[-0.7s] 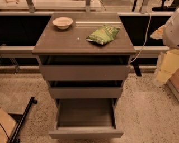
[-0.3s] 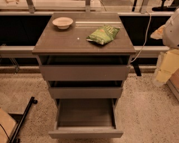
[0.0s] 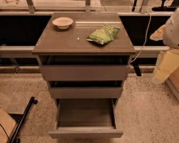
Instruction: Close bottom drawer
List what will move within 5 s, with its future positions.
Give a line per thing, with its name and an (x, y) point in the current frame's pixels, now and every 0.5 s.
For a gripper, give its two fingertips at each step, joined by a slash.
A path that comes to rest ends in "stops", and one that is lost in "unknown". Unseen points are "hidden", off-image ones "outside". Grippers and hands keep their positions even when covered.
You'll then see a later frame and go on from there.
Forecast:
robot gripper with yellow fingers: (150, 38)/(156, 82) (147, 54)/(148, 73) (141, 66)/(142, 68) (136, 67)/(137, 70) (128, 75)/(128, 78) (123, 84)/(123, 87) (119, 90)/(120, 92) (116, 93)/(117, 96) (114, 99)/(114, 102) (111, 107)/(112, 109) (108, 113)/(108, 115)

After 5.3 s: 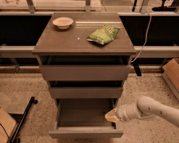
gray drawer: (86, 118) (86, 118) (86, 118) (86, 118) (86, 117) (86, 115) (86, 113) (86, 109) (86, 109) (86, 104) (86, 104)
robot gripper with yellow fingers: (105, 116)/(106, 118) (103, 124)/(104, 127) (102, 130)/(102, 132) (101, 134)/(102, 136) (101, 136)/(103, 138) (103, 137)/(104, 139) (104, 138)/(105, 140) (103, 130)/(104, 132) (103, 128)/(104, 130) (102, 123)/(103, 125) (101, 122)/(103, 124)

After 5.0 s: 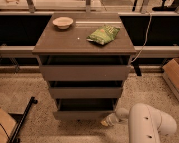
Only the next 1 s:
gray drawer: (86, 104) (86, 101) (86, 99)
robot gripper with yellow fingers: (101, 122)/(103, 124) (102, 117)/(103, 120) (102, 117)/(103, 120)

